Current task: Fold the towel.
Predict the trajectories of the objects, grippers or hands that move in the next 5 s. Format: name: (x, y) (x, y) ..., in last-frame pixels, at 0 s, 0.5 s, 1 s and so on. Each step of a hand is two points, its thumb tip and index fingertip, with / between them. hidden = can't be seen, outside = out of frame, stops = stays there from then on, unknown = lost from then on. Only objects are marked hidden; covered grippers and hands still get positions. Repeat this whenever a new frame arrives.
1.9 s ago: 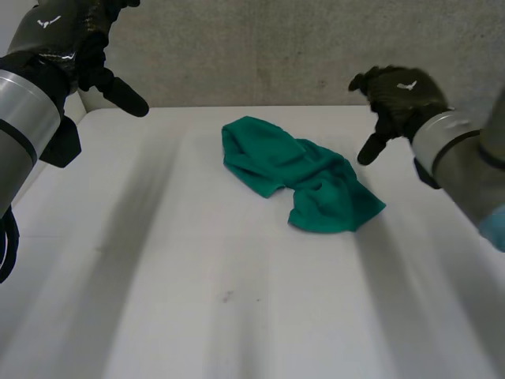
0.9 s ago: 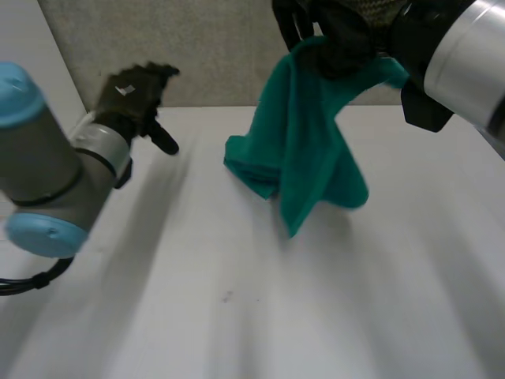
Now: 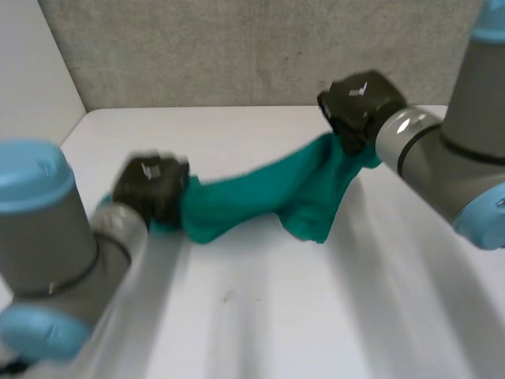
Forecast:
green towel: (256, 192) (223, 254) (244, 197) (247, 188) (242, 227) (247, 225) (241, 197) (213, 171) (193, 148) (178, 141) (164, 141)
left robot hand: (174, 225)/(186, 193) (151, 245)/(166, 177) (162, 186)/(174, 147) (155, 198)/(165, 173) (152, 270)/(167, 238) (156, 222)/(171, 169) (154, 164)/(164, 139) (138, 123)/(146, 103) (125, 96)/(137, 71) (109, 84)/(123, 56) (92, 77)/(107, 49)
right robot hand: (349, 152)/(331, 130) (346, 197)/(330, 178) (351, 146)/(336, 126) (351, 168)/(332, 146) (348, 250)/(324, 220) (347, 210)/(328, 163) (367, 175)/(355, 155) (342, 190)/(333, 159) (265, 210)/(254, 173) (239, 212)/(233, 181) (227, 213)/(227, 191)

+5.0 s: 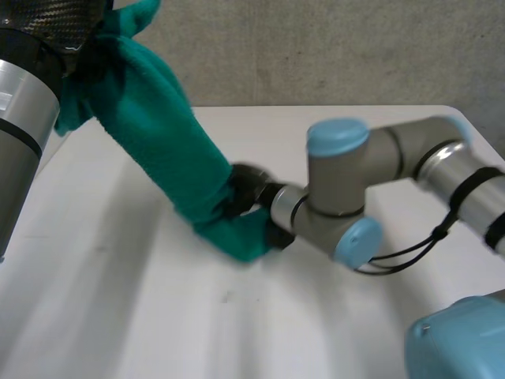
green towel: (164, 141) (260, 191) (276, 243) (276, 245) (274, 243) (266, 231) (265, 240) (262, 135) (262, 133) (266, 213) (264, 226)
left robot hand: (92, 77)/(107, 49) (136, 206)/(146, 180) (159, 231)/(168, 189) (158, 232)/(173, 187) (165, 238)/(184, 195) (152, 211)/(169, 165) (142, 282)/(153, 235) outside (129, 205)/(137, 182) (117, 254)/(133, 225) (121, 248)/(141, 214)
right robot hand: (227, 213)/(227, 191) (344, 176)/(325, 150) (358, 238)/(342, 200) (384, 242)/(369, 197) (395, 247)/(381, 211) (387, 191)/(376, 176) (378, 228)/(366, 209) outside (400, 199)/(389, 178) (421, 247)/(400, 222) (407, 241)/(386, 212)

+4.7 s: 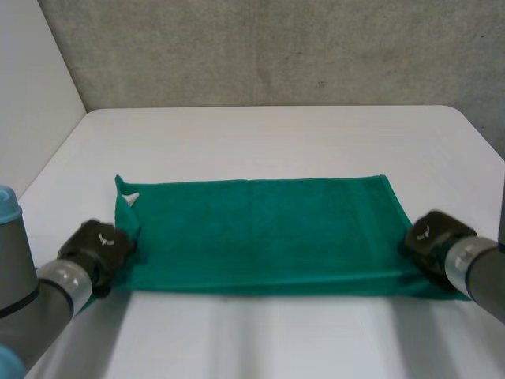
green towel: (267, 238) (262, 217) (259, 208) (262, 206) (331, 213) (330, 216) (331, 216) (331, 216) (327, 215) (308, 223) (308, 224)
left robot hand: (108, 290)/(130, 257) (132, 216)/(150, 180) (128, 185)/(144, 138) (119, 197)/(134, 147) (108, 219)/(125, 165) (174, 207)/(187, 155) (204, 248)/(215, 217) (223, 252)/(234, 217) (206, 249)/(217, 222) (166, 285)/(183, 239) (181, 238)/(193, 206)
right robot hand: (436, 282)/(409, 254) (385, 208)/(369, 179) (382, 220)/(366, 173) (404, 232)/(389, 196) (488, 213)/(476, 192) (429, 175)/(418, 155) (457, 213)/(443, 190) (453, 217)/(440, 193) stops

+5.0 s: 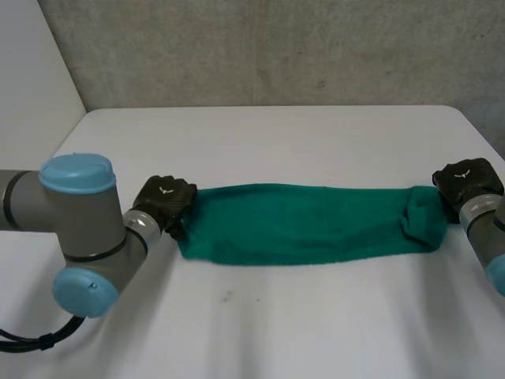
green towel: (308, 223) (312, 225) (292, 224) (288, 228) (288, 229) (294, 231) (302, 234) (309, 237) (256, 241) stops
left robot hand: (181, 238)/(193, 205) (181, 248)/(193, 221) (133, 245)/(144, 221) (133, 248)/(143, 221) (139, 260)/(150, 233) (135, 259)/(145, 229) (129, 253)/(138, 220) (122, 248)/(130, 211) (125, 223)/(133, 178) (204, 244)/(215, 201) (205, 261)/(219, 216)
right robot hand: (453, 221)/(440, 196) (452, 222)/(439, 197) (454, 223)/(441, 198) (453, 225)/(439, 199) (452, 225)/(439, 200) (454, 210)/(441, 186) (456, 191)/(444, 168) (458, 171)/(447, 150) (197, 268)/(172, 241) (318, 273)/(299, 222) (344, 268)/(330, 231)

